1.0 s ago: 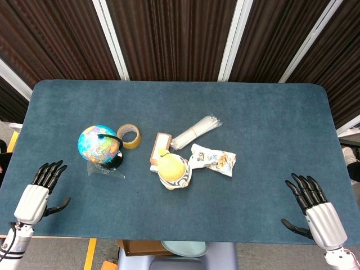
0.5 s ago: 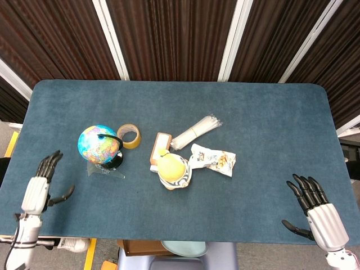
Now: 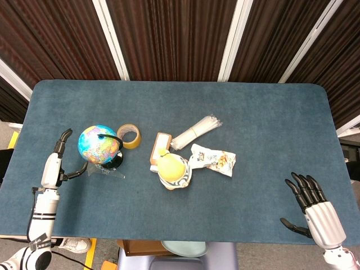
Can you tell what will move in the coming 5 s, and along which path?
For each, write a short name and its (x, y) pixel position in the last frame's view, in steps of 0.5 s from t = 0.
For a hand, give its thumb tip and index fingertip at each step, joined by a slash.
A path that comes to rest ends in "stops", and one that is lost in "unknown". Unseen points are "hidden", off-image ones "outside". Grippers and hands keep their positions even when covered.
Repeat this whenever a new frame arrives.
left robot hand: (87, 162)/(71, 130) (90, 158)/(74, 127) (87, 154)/(70, 125) (79, 147)/(63, 120) (79, 141)/(67, 117) (79, 142)/(64, 113) (65, 137)/(47, 114) (62, 150)/(44, 123) (83, 163)/(68, 130) (97, 159)/(84, 128) (93, 156)/(79, 127)

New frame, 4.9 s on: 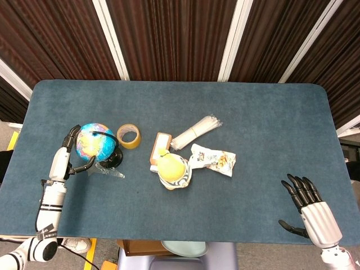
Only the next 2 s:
left robot hand: (94, 156)/(80, 127) (89, 156)/(74, 127) (81, 149)/(65, 122) (78, 142)/(64, 118) (81, 140)/(67, 114)

